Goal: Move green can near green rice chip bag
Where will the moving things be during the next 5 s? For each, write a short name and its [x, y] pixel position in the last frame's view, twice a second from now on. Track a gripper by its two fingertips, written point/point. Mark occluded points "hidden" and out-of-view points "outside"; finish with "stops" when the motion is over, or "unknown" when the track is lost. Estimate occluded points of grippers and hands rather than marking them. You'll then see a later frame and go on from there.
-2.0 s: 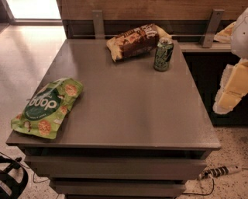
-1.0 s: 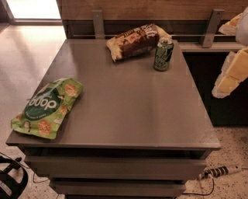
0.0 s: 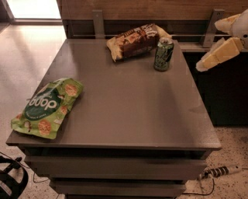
robot gripper: [198, 68]/[216, 24] [187, 66]/[206, 27] [183, 65]/[202, 28] [180, 63]/[200, 30] [174, 61]/[196, 31] [169, 58]/[191, 30] [162, 58]/[183, 32] [159, 59]/[177, 36] [156, 56]/[170, 39] [153, 53]/[163, 41] [152, 52]/[160, 42]

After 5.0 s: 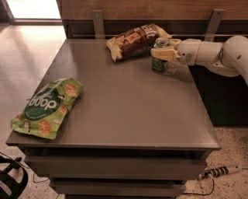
green soda can: [161, 54] [160, 55] [158, 55] [154, 57] [145, 60] [135, 67] [124, 73] [122, 75] [119, 78] [111, 86] [106, 91]
robot gripper: [152, 52]/[160, 42] [152, 52]/[160, 42] [150, 53]/[158, 43] [145, 55]/[153, 44] [135, 57]/[143, 45] [124, 65]/[133, 51] [114, 72]/[120, 57] [112, 74]/[119, 59] [108, 77]/[115, 62] [99, 85]/[107, 69] [94, 91]/[101, 74]

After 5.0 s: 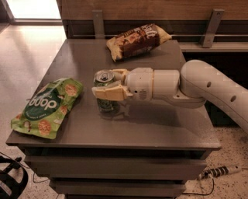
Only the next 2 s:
green soda can: [106, 91] [103, 94] [102, 96] [100, 96] [99, 96]
robot gripper: [94, 91]/[101, 74] [91, 94]/[98, 77] [89, 96]/[96, 79] [87, 96]/[95, 79] [85, 98]/[94, 79]

